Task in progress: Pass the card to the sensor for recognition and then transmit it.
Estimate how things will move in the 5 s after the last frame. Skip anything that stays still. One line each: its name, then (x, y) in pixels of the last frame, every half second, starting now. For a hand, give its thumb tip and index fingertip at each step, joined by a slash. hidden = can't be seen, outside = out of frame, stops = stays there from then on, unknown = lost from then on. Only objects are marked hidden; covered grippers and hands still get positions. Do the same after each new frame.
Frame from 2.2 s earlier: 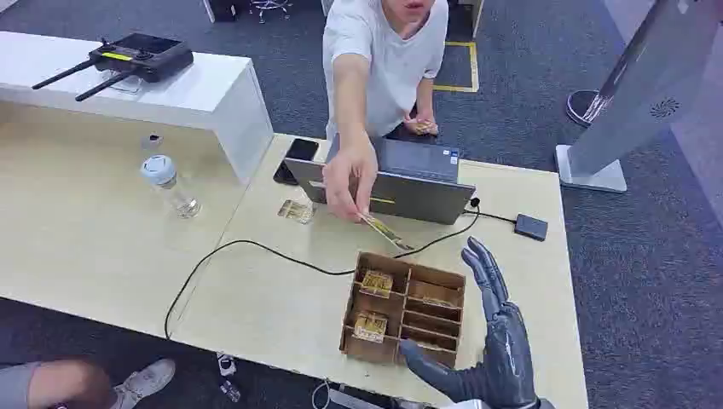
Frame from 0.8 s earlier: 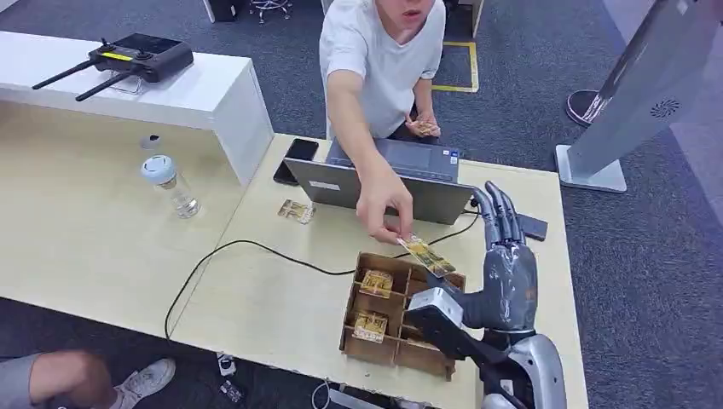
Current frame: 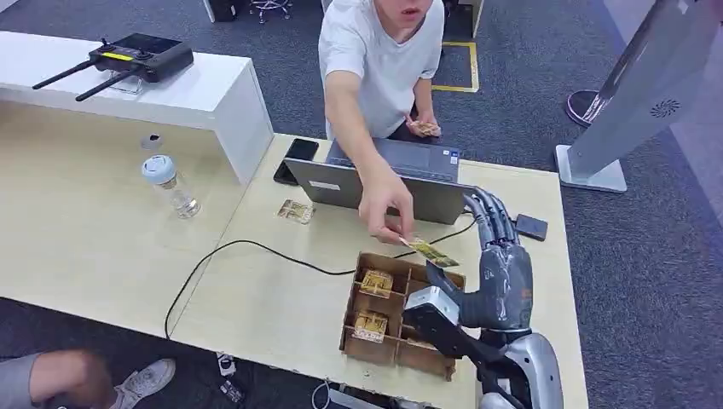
yellow printed card: (429, 252) (445, 242) (436, 254) (431, 271) (457, 322) (477, 352) (490, 361) (503, 366) (514, 368) (523, 368) (524, 367)
five-fingered robot hand: (429, 263)/(464, 197) (446, 245)/(444, 235) (442, 257)/(440, 244) (442, 273)/(439, 258) (468, 324)/(465, 310) (487, 353)/(487, 338) (499, 363)/(500, 347) (510, 368)/(512, 353) (519, 371)/(521, 355) (529, 372)/(528, 355) (531, 372)/(528, 355)
human hand on the left: (409, 237)/(402, 243) (419, 234)/(419, 244) (358, 175)/(351, 185) (312, 138)/(290, 147) (314, 155)/(282, 159) (297, 144)/(279, 158) (301, 147)/(279, 158) (311, 153)/(281, 159) (310, 153)/(280, 160) (300, 148)/(279, 162) (296, 145)/(280, 162)
human hand on the right: (406, 118)/(416, 133) (407, 118)/(416, 133) (403, 111)/(410, 128) (396, 103)/(401, 121) (384, 101)/(387, 118) (384, 101)/(387, 119) (383, 102)/(387, 121) (382, 104)/(387, 122) (384, 104)/(388, 122) stops

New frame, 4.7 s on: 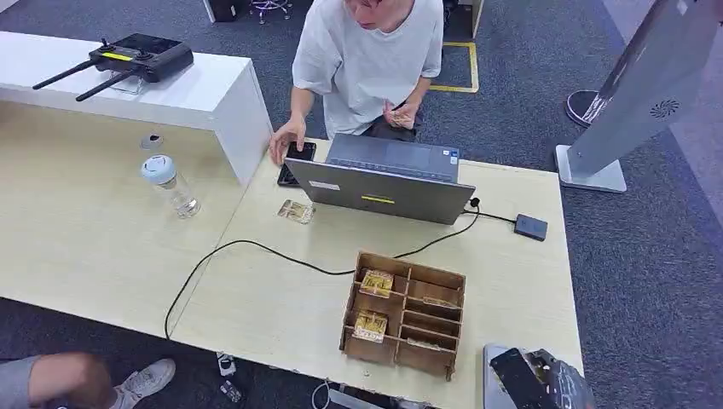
yellow printed card: (524, 368) (524, 366) (522, 366) (519, 366) (519, 362) (522, 351) (526, 340) (523, 314) (503, 275) (483, 235) (464, 212)
five-fingered robot hand: (530, 372)/(529, 355) (531, 372)/(528, 356) (529, 372)/(525, 356) (526, 370)/(521, 355) (524, 366)/(520, 352) (525, 355)/(524, 341) (526, 345)/(528, 331) (526, 317)/(527, 304) (509, 277)/(509, 264) (486, 240)/(485, 224) (460, 222)/(463, 203)
human hand on the left: (300, 149)/(279, 162) (294, 142)/(280, 162) (302, 146)/(281, 163) (296, 144)/(280, 162) (288, 148)/(280, 161) (287, 148)/(281, 160) (286, 148)/(281, 159) (337, 113)/(336, 128) (412, 136)/(407, 157) (454, 194)/(451, 216) (443, 206)/(446, 223)
human hand on the right: (386, 104)/(391, 123) (389, 105)/(394, 124) (389, 105)/(394, 124) (389, 105)/(394, 124) (389, 104)/(394, 124) (389, 105)/(395, 125) (389, 106)/(395, 126) (392, 108)/(400, 128) (400, 111)/(408, 128) (405, 112)/(413, 130) (407, 111)/(413, 132)

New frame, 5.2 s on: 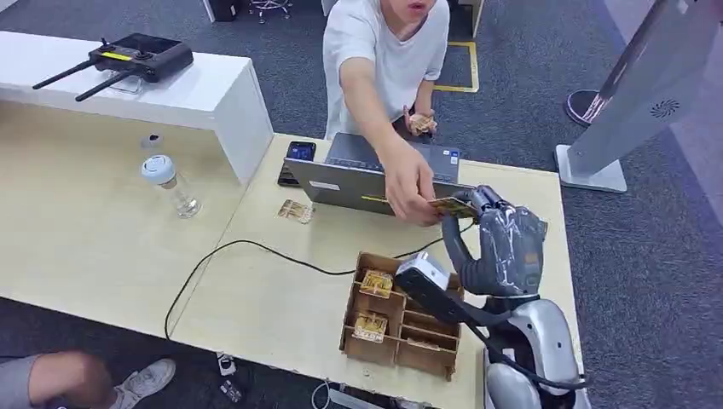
yellow printed card: (454, 207) (418, 118) (395, 117) (392, 119) (393, 121) (391, 121) (391, 122) (390, 122) (387, 120) (383, 120) (379, 122)
five-fingered robot hand: (448, 219)/(454, 198) (429, 238)/(462, 160) (425, 250)/(465, 166) (421, 272)/(462, 189) (416, 304)/(452, 225) (416, 316)/(443, 241) (423, 323)/(443, 251) (426, 327)/(443, 258) (430, 319)/(435, 282) (436, 318)/(440, 288) (441, 312)/(442, 300)
human hand on the left: (432, 200)/(436, 216) (402, 113)/(406, 125) (383, 111)/(383, 116) (360, 118)/(357, 122) (320, 142)/(299, 146) (325, 138)/(299, 138) (330, 128)/(310, 137) (328, 128)/(307, 137) stops
human hand on the right: (407, 110)/(413, 131) (401, 113)/(403, 128) (392, 112)/(388, 124) (387, 112)/(386, 125) (378, 110)/(386, 128) (376, 110)/(384, 128) (376, 111)/(384, 129) (375, 110)/(383, 129) (373, 108)/(381, 127) (370, 107)/(377, 127) (366, 109)/(374, 129)

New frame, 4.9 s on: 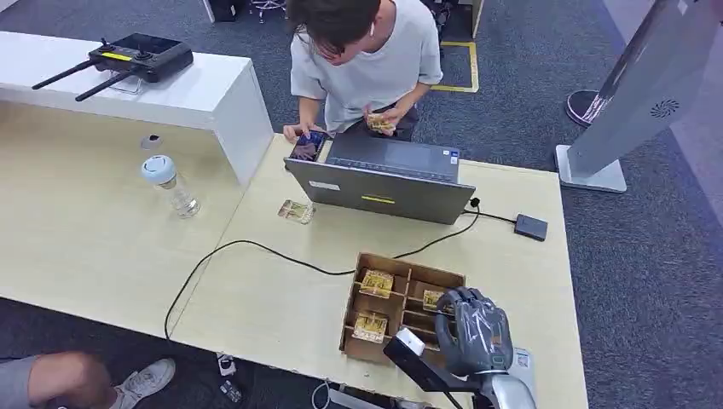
yellow printed card: (380, 122) (378, 123) (380, 124) (381, 124) (381, 124) (381, 123) (382, 122) (390, 121) (399, 121) (418, 122) (432, 124)
five-fingered robot hand: (441, 313)/(442, 301) (442, 310)/(443, 298) (441, 306)/(442, 295) (446, 299)/(444, 288) (451, 291)/(446, 278) (443, 295)/(448, 264) (429, 315)/(454, 244) (428, 315)/(443, 260) (428, 322)/(438, 271) (428, 326)/(440, 277) (429, 328)/(440, 282)
human hand on the left: (324, 131)/(307, 137) (322, 130)/(305, 136) (322, 130)/(302, 134) (325, 130)/(302, 135) (328, 126)/(305, 139) (325, 122)/(306, 142) (321, 119)/(307, 145) (305, 120)/(293, 140) (293, 132)/(279, 143) stops
human hand on the right: (366, 108)/(374, 129) (364, 111)/(373, 130) (365, 110)/(373, 130) (367, 111)/(374, 131) (368, 111)/(374, 131) (368, 111)/(374, 130) (368, 112)/(375, 129) (376, 108)/(382, 128) (385, 110)/(391, 129) (405, 111)/(411, 131) (419, 115)/(426, 134)

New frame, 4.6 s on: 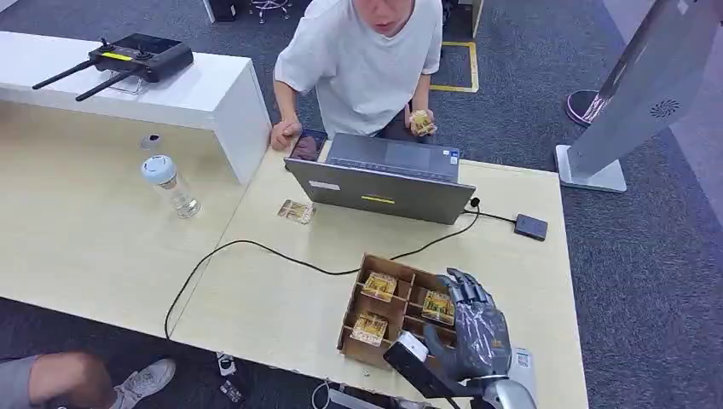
yellow printed card: (421, 122) (434, 125) (447, 128) (460, 131) (452, 132) (445, 133) (435, 130) (425, 123) (425, 121) (427, 121) (421, 119)
yellow printed card: (438, 307) (438, 307) (438, 307) (438, 306) (440, 307) (442, 308) (445, 301) (449, 283) (451, 258) (447, 206) (434, 172)
five-fingered robot hand: (428, 327)/(441, 278) (429, 328)/(439, 284) (430, 330)/(438, 289) (432, 331)/(437, 295) (435, 324)/(438, 298) (438, 317)/(438, 301) (442, 305)/(441, 296) (448, 287)/(446, 278) (452, 263)/(449, 254) (448, 219)/(450, 203) (428, 225)/(448, 181)
human hand on the left: (296, 132)/(284, 142) (296, 133)/(285, 143) (297, 134)/(287, 144) (297, 134)/(288, 145) (297, 134)/(287, 144) (296, 133)/(286, 143) (305, 122)/(296, 134) (339, 100)/(330, 115) (409, 107)/(398, 132) (448, 163)/(425, 208) (437, 141)/(424, 172)
human hand on the right: (409, 111)/(415, 131) (421, 116)/(429, 134) (433, 122)/(443, 138) (445, 128)/(458, 141) (439, 128)/(451, 142) (433, 128)/(445, 142) (423, 123)/(433, 138) (411, 113)/(418, 129) (409, 112)/(418, 128) (409, 113)/(419, 128) (404, 111)/(413, 127)

